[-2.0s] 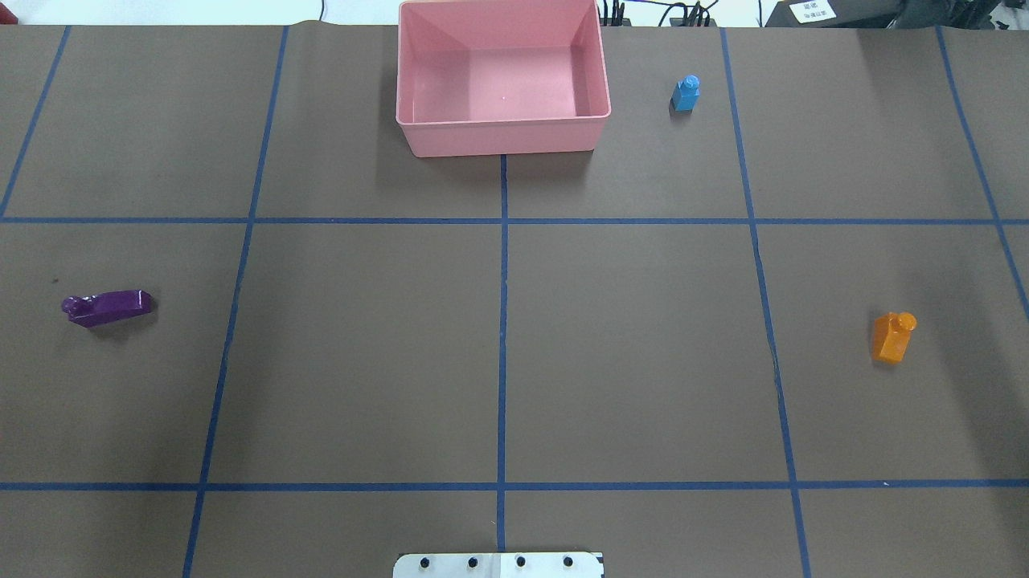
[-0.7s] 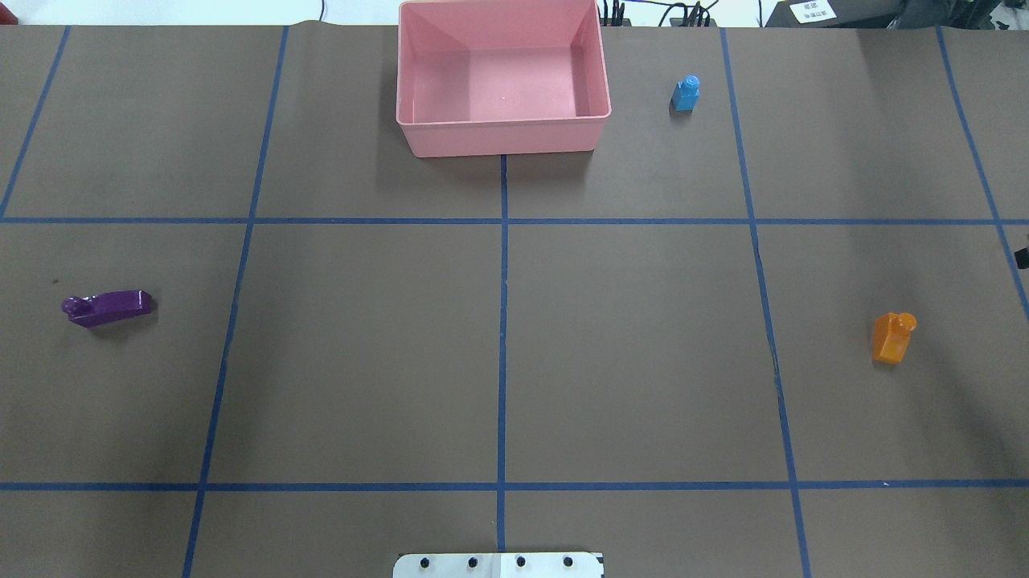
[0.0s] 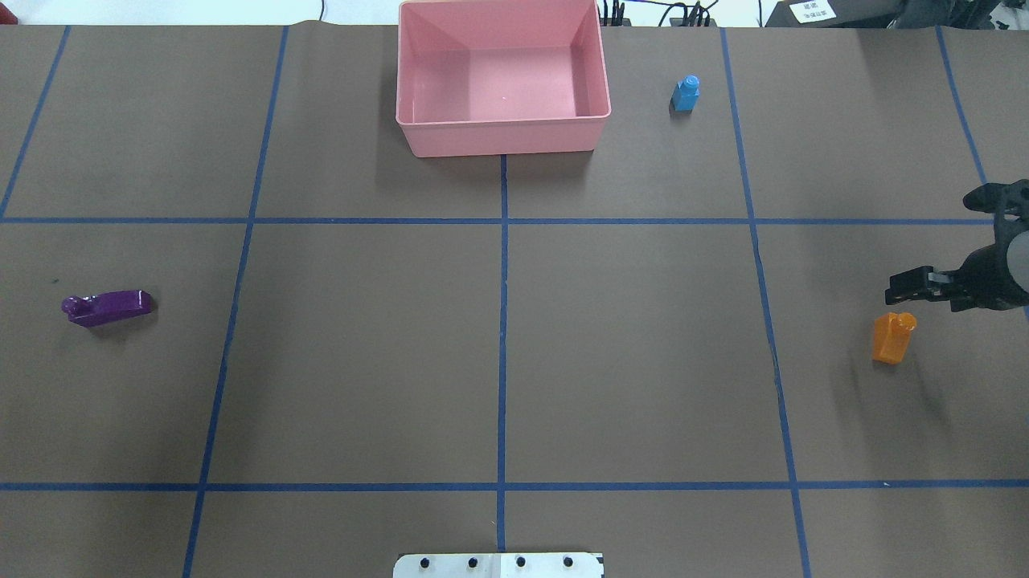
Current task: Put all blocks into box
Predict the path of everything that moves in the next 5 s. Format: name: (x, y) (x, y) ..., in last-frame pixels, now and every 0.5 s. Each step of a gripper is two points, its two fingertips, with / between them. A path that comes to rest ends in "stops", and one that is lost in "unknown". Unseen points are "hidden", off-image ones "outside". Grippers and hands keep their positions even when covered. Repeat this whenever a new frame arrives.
orange block: (894, 337) (891, 337) (888, 337) (871, 319) (812, 250) (743, 176) (675, 126) (600, 64) (591, 74) (581, 85) (579, 86)
robot's right gripper: (875, 305)/(934, 311) (867, 320)/(923, 326) (878, 324)/(901, 326) (861, 307)/(881, 309) (795, 221)/(815, 224) (734, 162)/(754, 164) (629, 87)/(653, 88) (569, 33)/(592, 34) (565, 31)/(586, 31) (566, 35)/(601, 35) (552, 27)/(609, 28)

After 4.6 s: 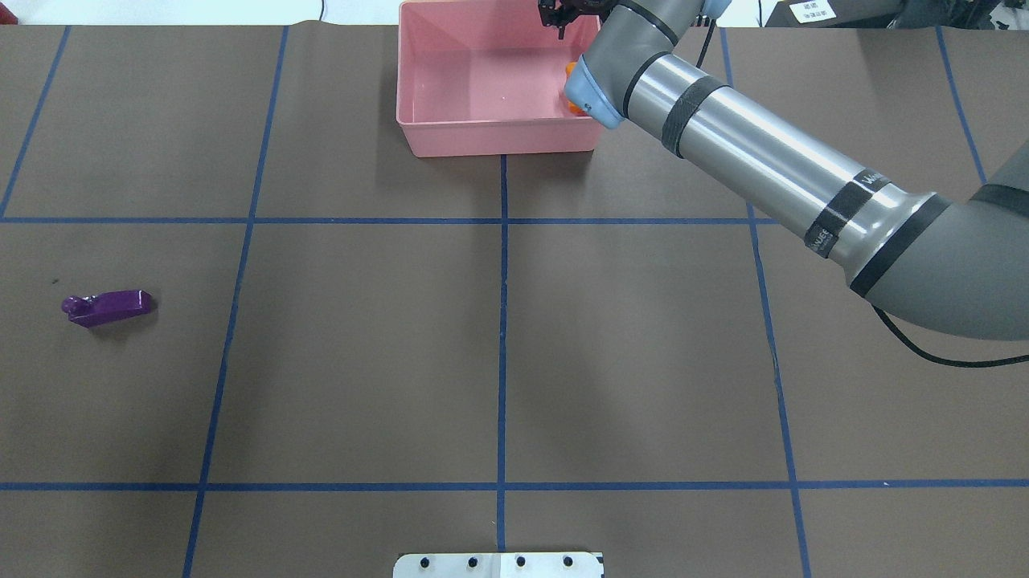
purple block: (108, 307) (108, 307) (108, 307) (108, 307) (108, 307) (108, 307) (108, 307) (108, 307) (108, 304) (111, 293) (123, 280)
robot's left gripper: outside outside outside outside/(9, 273) (27, 271)/(56, 314) (60, 285)/(84, 333) (71, 281)/(94, 328) (78, 281)/(100, 327) (80, 284)/(100, 326) (91, 296)/(101, 312) (115, 280)/(134, 287)
robot's right gripper: (562, 34)/(606, 34) (550, 23)/(607, 24) (555, 7)/(618, 11) (628, 60)/(693, 62) (706, 129)/(771, 129) (732, 151)/(797, 151) (731, 156)/(797, 155) (726, 161)/(791, 159) (719, 166)/(784, 164) (714, 168)/(779, 166) (711, 170)/(776, 168)

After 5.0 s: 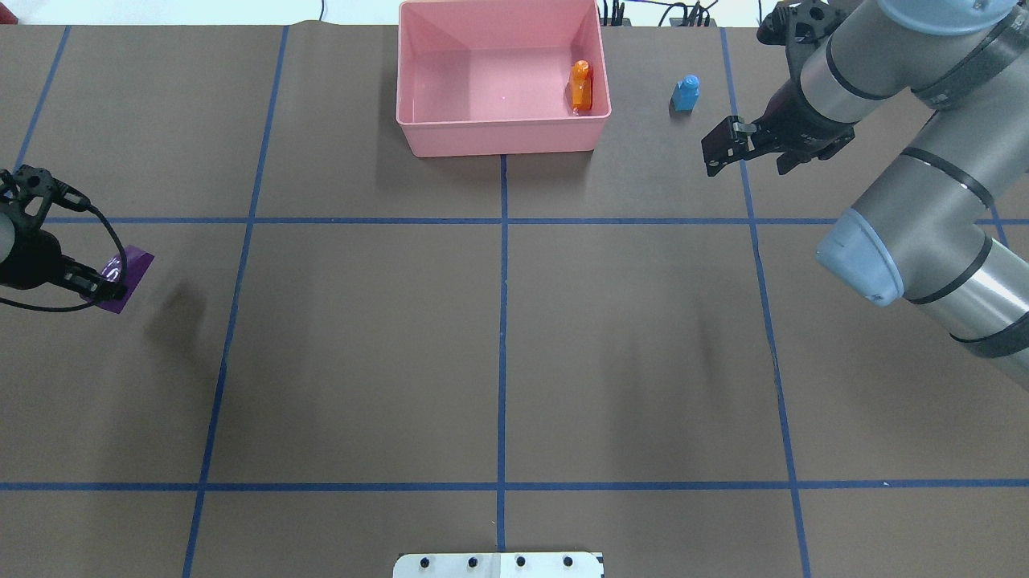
purple block: (124, 279) (215, 225) (307, 170) (390, 121) (414, 117) (438, 112) stops
robot's left gripper: (120, 277)/(139, 283) (222, 217)/(242, 212) (341, 152)/(361, 143) (436, 90)/(457, 81) (429, 76)/(449, 68) (419, 69)/(465, 53) (357, 109)/(415, 93) (250, 189)/(305, 185) (241, 195)/(296, 192) stops
robot's right gripper: (711, 170)/(776, 168) (704, 167)/(768, 163) (698, 164)/(761, 159) (698, 168)/(761, 162) (699, 173)/(761, 167) (698, 174)/(760, 169) (689, 146)/(751, 142) (670, 99)/(728, 96) (666, 84)/(718, 80) (672, 94)/(716, 89) (667, 98)/(705, 93)

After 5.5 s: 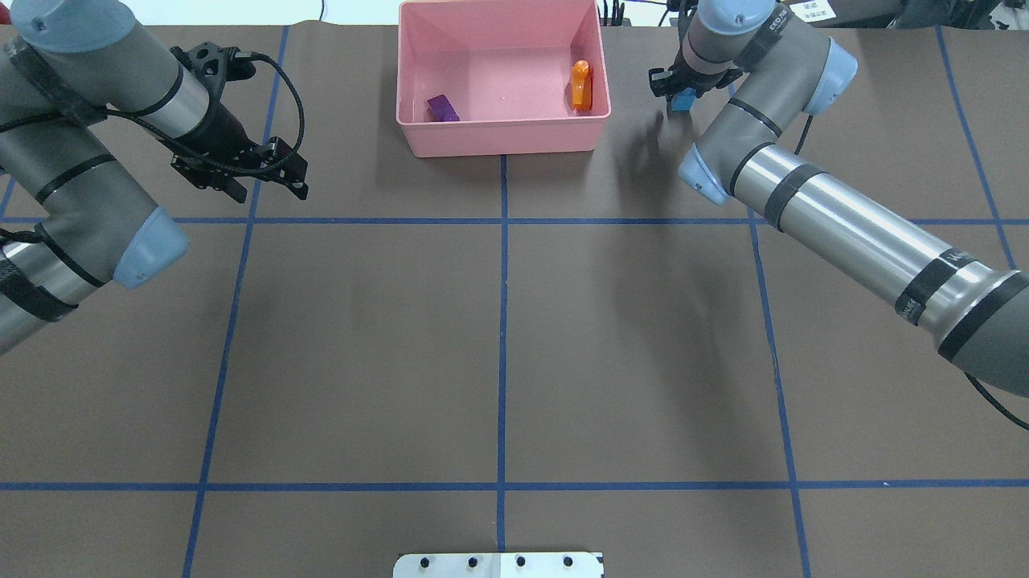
small blue block: (683, 95) (679, 87) (661, 30) (587, 8) (576, 26) (582, 50) hidden hidden (580, 112) stops
robot's left gripper: (246, 200)/(301, 197) (246, 200)/(301, 197) (246, 200)/(301, 197) (247, 200)/(302, 197) (247, 199)/(302, 197) (248, 202)/(303, 199) (249, 203)/(303, 200) (244, 205)/(299, 203) (185, 250)/(242, 250) (43, 333)/(109, 338) outside/(13, 410)
robot's right gripper: (672, 95)/(698, 91) (669, 77)/(689, 75) outside outside (561, 36)/(584, 37) (578, 58)/(599, 57) (571, 68)/(611, 66) (565, 59)/(625, 57) (619, 88)/(683, 83) (727, 172)/(793, 164) (824, 263)/(893, 253)

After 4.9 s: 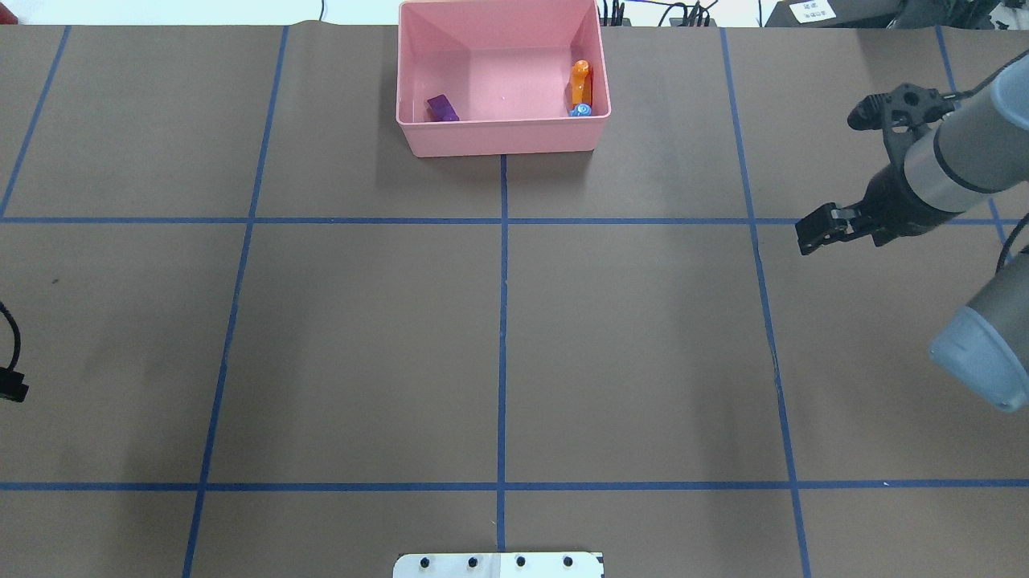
long blue studded block: hidden hidden hidden hidden hidden hidden (27, 568) (130, 518) (251, 418) (363, 310) (452, 196)
robot's left gripper: outside/(28, 395) outside outside outside outside outside outside (135, 505)/(156, 505) (245, 387)/(265, 382) (340, 286)/(362, 278) (425, 180)/(447, 169)
robot's right gripper: (805, 247)/(873, 239) (884, 300)/(955, 286) (933, 333)/(1005, 314) (950, 344)/(1022, 323) (951, 340)/(1024, 320) (949, 338)/(1022, 318) (941, 333)/(1013, 313) (921, 318)/(991, 299) (914, 312)/(984, 293) stops

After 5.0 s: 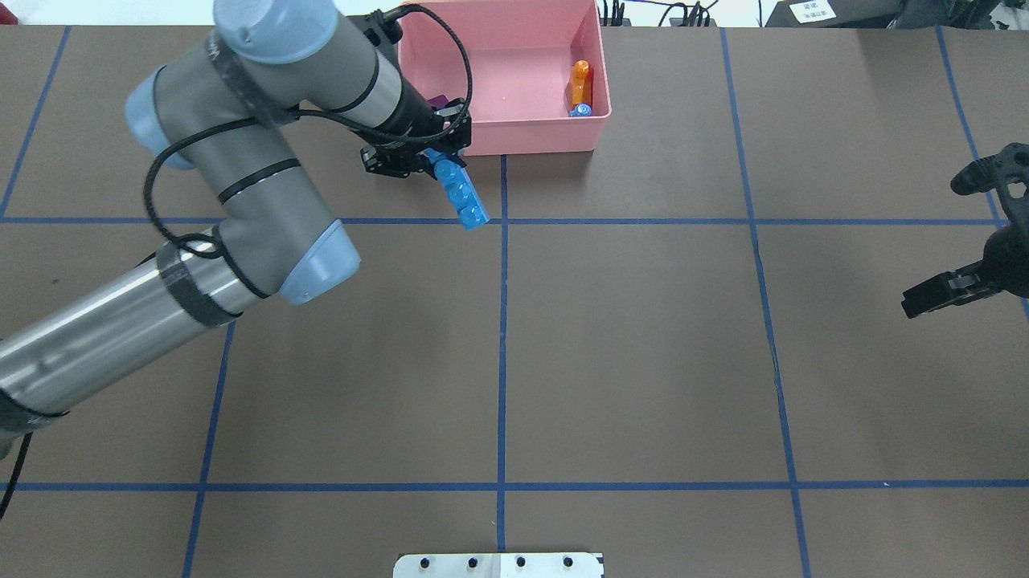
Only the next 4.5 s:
long blue studded block: (458, 188) (490, 101) (476, 65) (471, 90) (493, 93) (501, 91) stops
robot's left gripper: (431, 174)/(452, 164) (466, 88)/(486, 75) (440, 47)/(458, 34) (435, 47)/(471, 25) (436, 66)/(489, 40) (361, 129)/(416, 112) (197, 184)/(257, 190) (40, 199)/(93, 226) (10, 204)/(62, 232) (11, 206)/(63, 233)
robot's right gripper: (909, 309)/(978, 290) (909, 308)/(978, 289) (909, 309)/(978, 290) (912, 311)/(979, 290) (953, 340)/(1019, 316) (1023, 397)/outside outside outside outside outside

